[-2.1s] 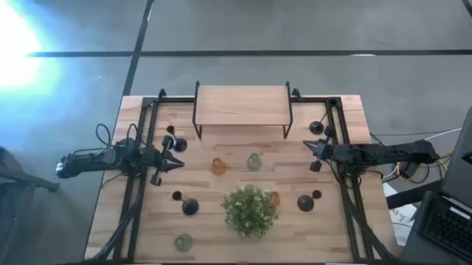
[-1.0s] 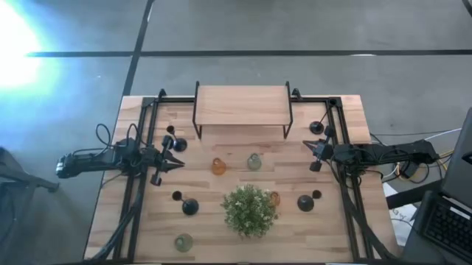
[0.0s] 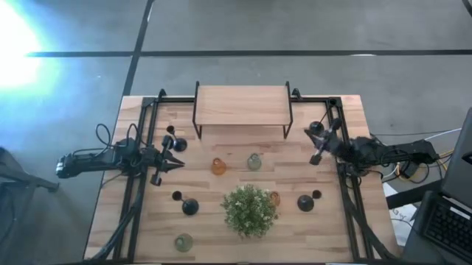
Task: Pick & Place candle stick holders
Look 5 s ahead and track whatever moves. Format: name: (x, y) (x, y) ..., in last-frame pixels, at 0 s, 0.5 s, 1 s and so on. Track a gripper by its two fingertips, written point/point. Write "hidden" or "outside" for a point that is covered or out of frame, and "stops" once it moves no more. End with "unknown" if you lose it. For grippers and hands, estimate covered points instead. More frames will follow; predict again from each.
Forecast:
black candlestick holder: (322, 119) (322, 119) (322, 119) (322, 119) (322, 119) (322, 119) (322, 119) (322, 119) (322, 119) (321, 115) (322, 98)
robot's right gripper: (305, 129)/(305, 129) (323, 112)/(323, 112) (308, 120)/(308, 120) (318, 132)/(318, 132) (320, 132)/(324, 132) (317, 127)/(326, 126) (316, 119)/(326, 119) (317, 114)/(325, 114) (317, 111)/(324, 111) (321, 109)/(321, 109) (326, 89)/(326, 89)

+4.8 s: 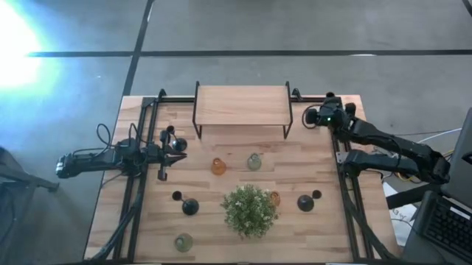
black candlestick holder: (320, 110) (324, 80) (290, 68) (278, 67) (276, 69) (277, 73) (279, 77) stops
robot's left gripper: (189, 157)/(189, 159) (189, 157)/(189, 158) (188, 156)/(188, 157) (188, 156)/(188, 157) (188, 153)/(188, 155) (188, 153)/(188, 154) (188, 153)/(188, 154) (188, 153)/(188, 154) (188, 153)/(188, 154) (186, 149)/(186, 150) (164, 134)/(164, 135)
robot's right gripper: (323, 101)/(323, 101) (320, 73)/(320, 73) (286, 60)/(286, 60) (271, 60)/(271, 60) (274, 66)/(274, 66) (276, 69)/(276, 69) (275, 71)/(276, 70) (274, 72)/(279, 68) (285, 75)/(294, 68) (306, 86)/(314, 79) (316, 86)/(324, 80)

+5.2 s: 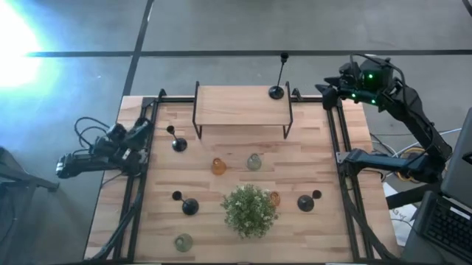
black candlestick holder: (186, 203) (186, 203) (186, 203) (186, 203) (186, 203) (186, 203) (186, 203) (186, 203) (186, 203) (189, 197) (201, 165)
robot's left gripper: (155, 127)/(154, 128) (164, 134)/(164, 135) (181, 161)/(181, 161) (175, 182)/(175, 182) (160, 197)/(160, 197) (168, 199)/(168, 200) (178, 194)/(178, 199) (181, 194)/(182, 202) (187, 197)/(186, 205) (190, 194)/(190, 195) (202, 147)/(202, 148)
robot's right gripper: (315, 86)/(323, 80) (309, 87)/(317, 81) (322, 90)/(331, 85) (317, 122)/(319, 116) (314, 124)/(316, 120) (314, 120)/(316, 117) (313, 117)/(315, 114) (313, 116)/(315, 114) (314, 115)/(315, 113) (315, 113)/(317, 111) (316, 111)/(318, 109)

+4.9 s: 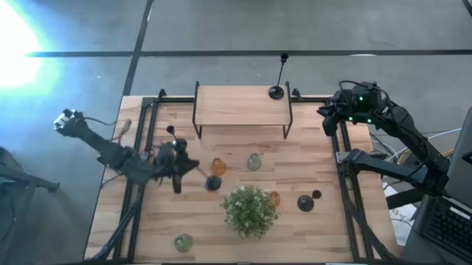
black candlestick holder: (201, 172) (201, 139) (200, 107) (200, 74) (206, 78) stops
robot's left gripper: (200, 160)/(200, 161) (206, 96)/(206, 97) (209, 73)/(210, 73) (201, 65)/(202, 66) (209, 70)/(210, 70) (209, 68)/(209, 69) (206, 69)/(207, 69) (205, 70)/(208, 72) (204, 69)/(209, 73) (196, 72)/(203, 77) (179, 83)/(185, 89)

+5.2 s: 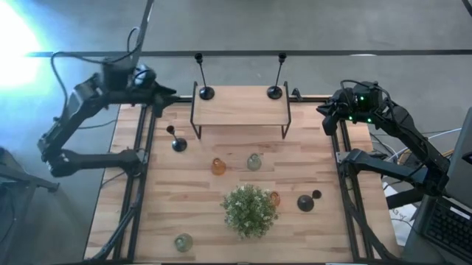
green glass vase: (183, 243) (183, 243) (183, 243) (183, 243) (183, 243) (183, 243) (183, 243) (183, 243) (181, 241) (181, 242) (183, 226)
robot's left gripper: (176, 92)/(180, 98) (175, 123)/(176, 128) (184, 156)/(185, 163) (180, 187)/(180, 196) (172, 213)/(171, 224) (178, 225)/(176, 235) (178, 232)/(176, 243) (181, 234)/(179, 244) (180, 233)/(178, 242) (179, 237)/(179, 238) (177, 221)/(177, 223)

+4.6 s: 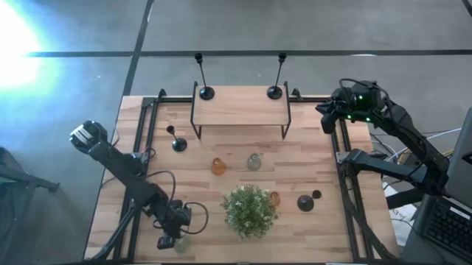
green glass vase: (181, 243) (184, 222) (204, 186) (230, 148) (245, 120) (243, 112) (240, 111) stops
robot's left gripper: (178, 237)/(178, 238) (181, 215)/(181, 217) (201, 177)/(201, 178) (230, 136)/(230, 137) (240, 111)/(240, 112) (236, 105)/(237, 107) (234, 101)/(236, 104) (238, 97)/(240, 101) (237, 89)/(239, 93) (230, 101)/(230, 101) (235, 129)/(235, 129)

